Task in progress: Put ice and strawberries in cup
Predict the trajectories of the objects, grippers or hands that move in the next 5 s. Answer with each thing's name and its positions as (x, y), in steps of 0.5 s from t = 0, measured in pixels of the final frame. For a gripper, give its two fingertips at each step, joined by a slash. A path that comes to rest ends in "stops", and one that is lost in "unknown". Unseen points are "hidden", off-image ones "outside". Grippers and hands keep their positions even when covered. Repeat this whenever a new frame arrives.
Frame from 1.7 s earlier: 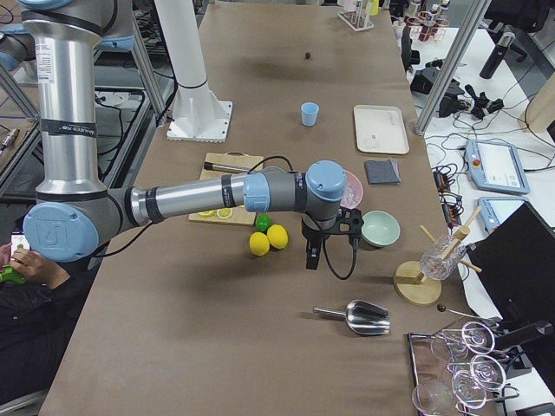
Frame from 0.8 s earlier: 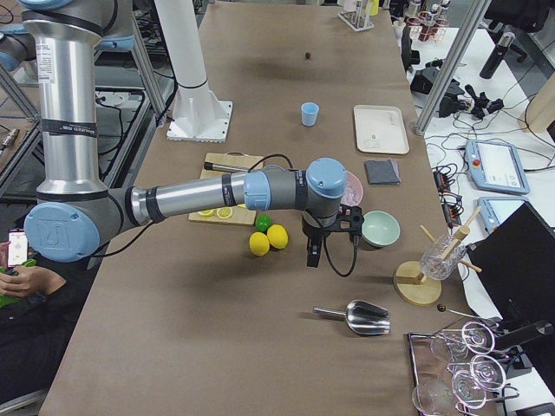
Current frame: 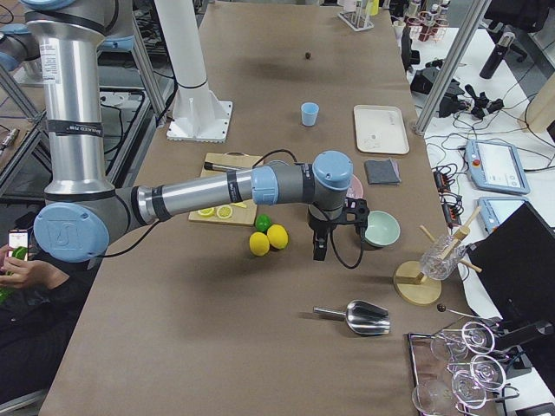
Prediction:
robot's right gripper: (318, 228)/(318, 256) (318, 228)/(317, 256) (318, 228)/(317, 256) (318, 228)/(318, 256) (318, 226)/(319, 254) (323, 211)/(326, 238) (331, 187)/(334, 211) (334, 175)/(335, 196) (342, 172)/(344, 191) (339, 176)/(342, 194) (336, 181)/(339, 199)

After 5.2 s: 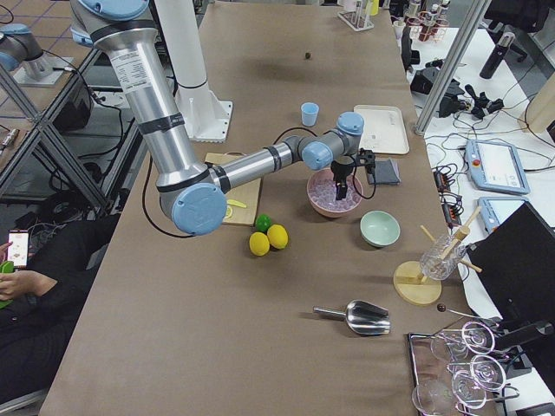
clear ice cube: (333, 201) (333, 201) (333, 201) (333, 201) (334, 197) (340, 183) (339, 165) (327, 144) (315, 122) (307, 107) hidden
robot's right gripper: (335, 183)/(337, 201) (331, 186)/(334, 203) (329, 188)/(331, 205) (329, 190)/(331, 201) (331, 189)/(332, 198) (336, 178)/(338, 188) (338, 146)/(338, 157) (321, 115)/(320, 125) (311, 98)/(310, 108) stops

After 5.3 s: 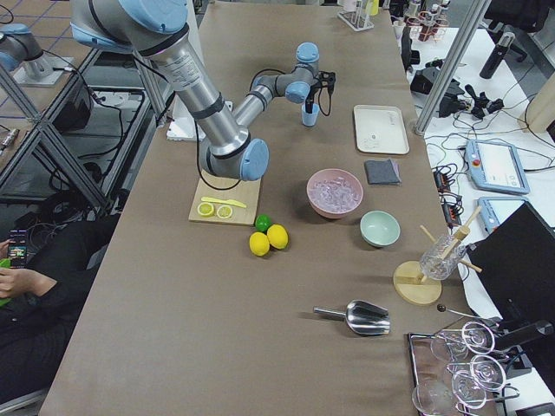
robot's right gripper: (312, 97)/(310, 112) (314, 89)/(311, 107) (324, 103)/(320, 120) (330, 136)/(329, 153) (330, 155)/(331, 171) (335, 168)/(337, 184) (332, 179)/(333, 195) (328, 182)/(330, 197) (328, 183)/(330, 198) (328, 187)/(330, 202) (326, 191)/(328, 204)

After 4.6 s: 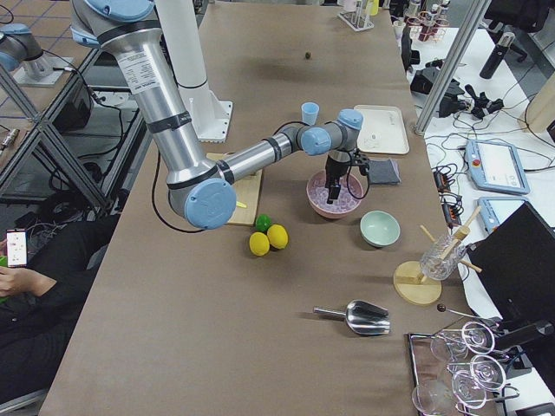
clear ice cube: (331, 202) (332, 201) (332, 201) (332, 200) hidden hidden hidden (310, 104) hidden hidden hidden
robot's right gripper: (327, 188)/(329, 203) (326, 192)/(328, 204) (328, 197)/(328, 201) (337, 190)/(338, 194) (338, 147)/(338, 152) (319, 116)/(318, 121) (310, 99)/(309, 103) (311, 99)/(310, 103) (313, 102)/(312, 107) (316, 93)/(314, 107) (322, 93)/(318, 112)

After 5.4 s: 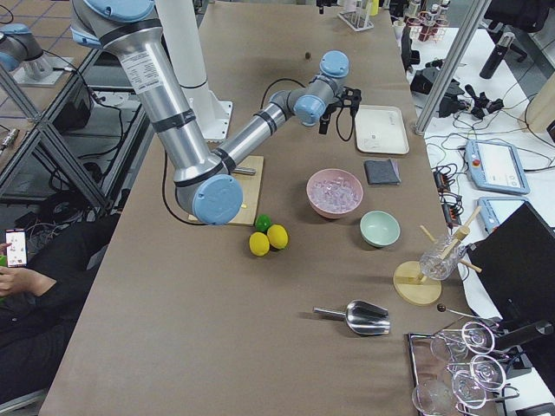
small red strawberry: (308, 55) (308, 55) (308, 55) (308, 55) (308, 55) (309, 54) (310, 51) (312, 49) (314, 58) (316, 67) (315, 79)
robot's left gripper: (327, 7)/(320, 14) (318, 21)/(313, 29) (310, 37)/(306, 46) (308, 44)/(304, 52) (310, 47)/(305, 56) (310, 50)/(306, 56) (309, 52)/(307, 55) (315, 44)/(314, 47) (327, 42)/(326, 44) (321, 64)/(321, 66) (307, 90)/(307, 91)
robot's right gripper: (327, 117)/(324, 138) (330, 145)/(329, 167) stops

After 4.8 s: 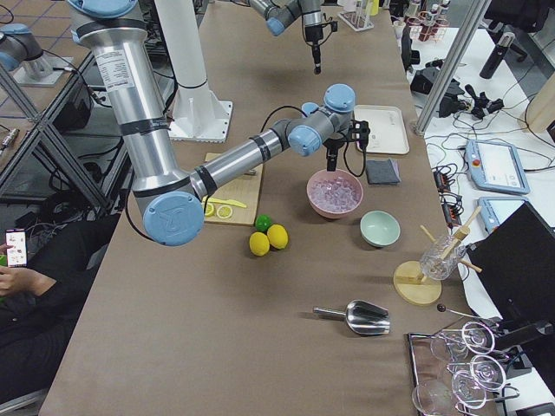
small red strawberry: (317, 71) (313, 87) (309, 102) hidden hidden hidden hidden hidden hidden hidden hidden
robot's left gripper: (312, 79)/(313, 81) (307, 97)/(307, 98) (309, 101)/(309, 103) (310, 100)/(311, 104) (318, 85)/(318, 91) (331, 47)/(326, 55) (336, 21)/(331, 31) outside/(326, 6) outside outside outside
robot's right gripper: (331, 147)/(330, 169) (331, 148)/(331, 170) (331, 148)/(331, 171) (331, 150)/(330, 172) (332, 152)/(331, 174) (332, 173)/(332, 196) (328, 228)/(330, 256) (323, 264)/(322, 295) (321, 262)/(318, 292) (319, 258)/(316, 288) (319, 257)/(316, 287)

